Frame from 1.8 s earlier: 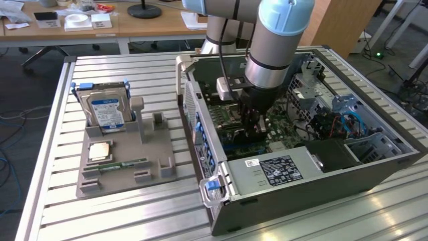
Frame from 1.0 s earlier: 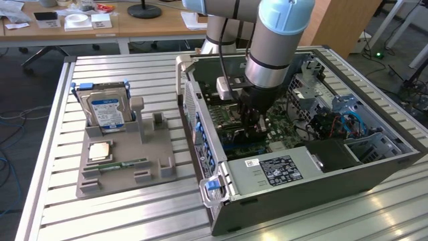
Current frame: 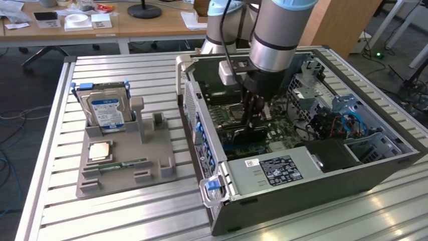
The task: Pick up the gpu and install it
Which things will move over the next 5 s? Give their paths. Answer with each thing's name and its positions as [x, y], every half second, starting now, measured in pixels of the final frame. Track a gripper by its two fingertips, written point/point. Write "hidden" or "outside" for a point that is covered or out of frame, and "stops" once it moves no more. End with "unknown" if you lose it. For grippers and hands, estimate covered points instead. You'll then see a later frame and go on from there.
gripper: [246, 124]/[249, 132] [248, 118]/[251, 126] [249, 112]/[253, 120] [250, 108]/[254, 116] [251, 108]/[254, 116] [251, 108]/[254, 116] [251, 108]/[254, 116] [252, 111]/[253, 113] stops

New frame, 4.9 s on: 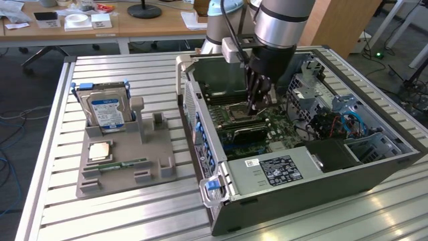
gripper: [251, 114]/[251, 114] [250, 117]/[250, 117] [250, 118]/[250, 118] [249, 118]/[249, 118] [248, 116]/[248, 116] [247, 117]/[247, 117] [246, 119]/[246, 119] [245, 121]/[245, 122] stops

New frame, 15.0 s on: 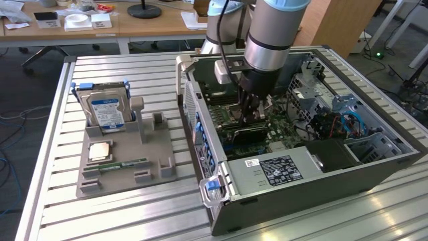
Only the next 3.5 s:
gripper: [244, 125]/[244, 126] [245, 122]/[245, 122] [246, 117]/[246, 118] [248, 114]/[248, 114] [249, 110]/[250, 110] [251, 106]/[251, 106] stops

